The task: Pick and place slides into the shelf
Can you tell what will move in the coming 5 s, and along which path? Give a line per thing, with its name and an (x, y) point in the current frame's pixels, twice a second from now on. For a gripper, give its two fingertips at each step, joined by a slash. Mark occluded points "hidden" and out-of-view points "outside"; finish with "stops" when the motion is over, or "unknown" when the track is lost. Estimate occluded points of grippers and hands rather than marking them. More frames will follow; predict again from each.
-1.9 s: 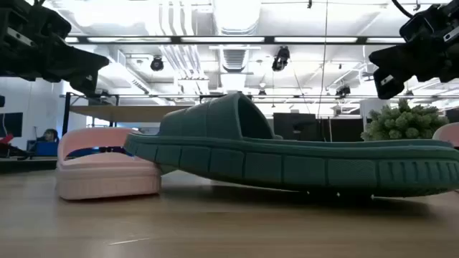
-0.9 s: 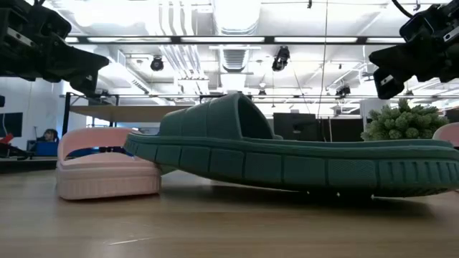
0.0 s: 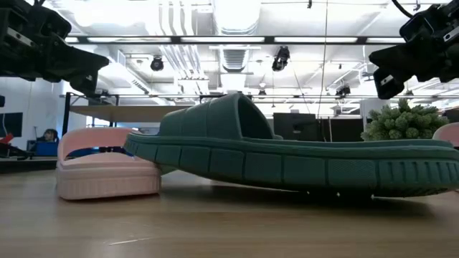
robot's right gripper: (370, 59)/(370, 59) (370, 59)/(370, 59) (370, 59)/(370, 59) (367, 47)/(367, 47) (356, 28)/(356, 28) outside outside/(349, 11) outside/(385, 13) outside outside outside

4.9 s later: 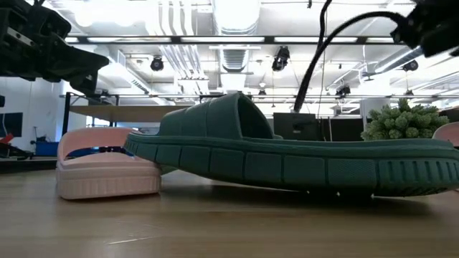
pink slide sandal: (453, 152) (453, 152) (453, 152) (425, 100) (340, 95) (255, 89) (201, 88) (196, 93) (197, 96) stops
robot's left gripper: (104, 67)/(104, 67) (104, 67)/(104, 67) (104, 67)/(104, 67) (104, 67)/(104, 67) (104, 67)/(104, 67) (104, 67)/(104, 67) (107, 47)/(107, 46) (110, 14)/(110, 14) (116, 23)/(116, 23) (113, 16)/(113, 15) (106, 4)/(106, 4)
robot's right gripper: outside outside outside (398, 120)/(398, 120) (231, 23)/(231, 23) (208, 60)/(208, 60) (210, 89)/(210, 89) (199, 103)/(205, 101) (194, 97)/(205, 95) (213, 86)/(223, 86) (218, 95)/(219, 95)

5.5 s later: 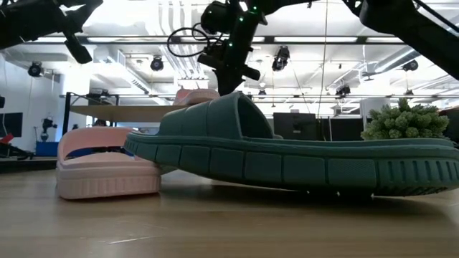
pink slide sandal: (196, 97) (188, 97) (183, 97) stops
pink slide sandal: (107, 164) (107, 164) (107, 164) (107, 164) (107, 164) (107, 164) (107, 164) (96, 161) (79, 156) (82, 134) (100, 101)
dark green slide sandal: (288, 152) (288, 152) (288, 152) (288, 152) (288, 152) (288, 152) (288, 152) (287, 156) (284, 162) (283, 165) (283, 166)
robot's left gripper: (105, 3)/(105, 3) (106, 3)/(106, 3) (106, 3)/(106, 3) (127, 45)/(127, 45) (136, 55)/(136, 49) (110, 55)/(108, 50) (87, 91)/(85, 88) (91, 109)/(91, 114) (90, 143)/(92, 153) (89, 121)/(89, 122) (122, 25)/(122, 25)
robot's right gripper: (220, 101)/(220, 101) (206, 106)/(206, 106) (203, 81)/(203, 81) (226, 35)/(226, 36) (254, 21)/(265, 24) outside outside outside (366, 19)/(376, 25) (349, 17)/(361, 23) (308, 2)/(323, 10)

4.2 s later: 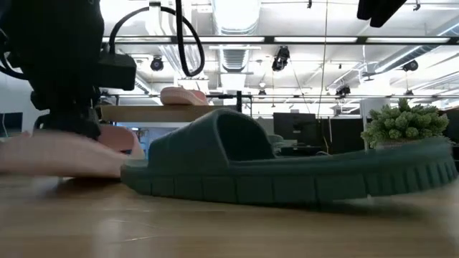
pink slide sandal: (72, 153) (89, 120) (107, 87) (125, 54) (132, 80) (138, 93) (139, 97) stops
robot's left gripper: (93, 145)/(93, 148) (86, 65)/(86, 65) (132, 21)/(132, 21) (130, 51)/(130, 51) (142, 77)/(142, 77) (146, 93)/(146, 93) (145, 92)/(147, 96) (137, 83)/(140, 86) (119, 76)/(121, 76) (123, 93)/(123, 93) (125, 107)/(125, 107)
robot's right gripper: (363, 20)/(374, 26) (331, 9)/(345, 16) (294, 1)/(311, 8) (272, 29)/(288, 31) (257, 40)/(274, 43) (244, 45)/(261, 49) (236, 53)/(252, 56) (235, 56)/(251, 59) (221, 70)/(222, 71) (221, 96)/(221, 96) (211, 105)/(212, 105)

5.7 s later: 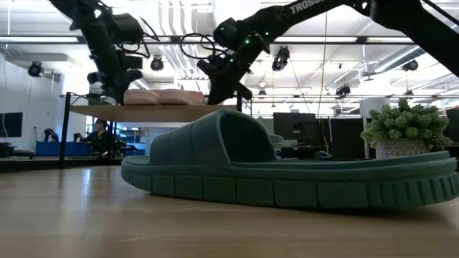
dark green slide sandal: (221, 154) (221, 154) (221, 154) (221, 154) (221, 154) (221, 154) (221, 154) (220, 154) (218, 154) hidden (174, 94)
robot's left gripper: (125, 104)/(125, 104) (120, 79)/(120, 79) (134, 57)/(134, 57) (108, 41)/(108, 41) (83, 46)/(83, 46) (80, 55)/(80, 55) (88, 71)/(88, 71) (88, 75)/(88, 75) (90, 84)/(90, 84) (92, 84)/(92, 84) (92, 77)/(92, 77)
robot's right gripper: (206, 108)/(207, 108) (221, 88)/(221, 88) (253, 50)/(253, 50) (277, 63)/(278, 64) (253, 73)/(275, 90) (268, 99)/(288, 112) (268, 129)/(285, 136) (263, 139)/(284, 156) (251, 137)/(264, 148) (221, 106)/(225, 109) (218, 64)/(224, 68)

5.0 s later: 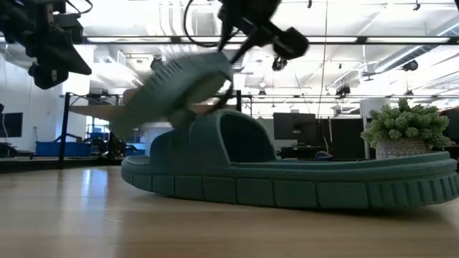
dark green slide sandal: (284, 168) (284, 168) (284, 168) (289, 169) (298, 171) (301, 171) (302, 171) stops
dark green slide sandal: (174, 94) (122, 122) (129, 129) (142, 126) (137, 125) (131, 125) (116, 131) (103, 158) stops
robot's left gripper: (92, 77)/(92, 77) (81, 61)/(81, 61) (142, 57)/(142, 57) (135, 10)/(135, 10) (109, 64)/(109, 64) (125, 102)/(125, 102) (113, 116)/(113, 116) (81, 89)/(81, 89) (95, 112)/(95, 112) (118, 90)/(116, 91) (120, 117)/(112, 128)
robot's right gripper: (218, 64)/(224, 68) (177, 97)/(184, 100) (172, 85)/(179, 88) (189, 88)/(196, 91) (180, 85)/(186, 88) (166, 77)/(177, 83) (144, 49)/(164, 65) (148, 57)/(169, 71) (191, 67)/(211, 75) (243, 51)/(258, 56) (276, 39)/(293, 43)

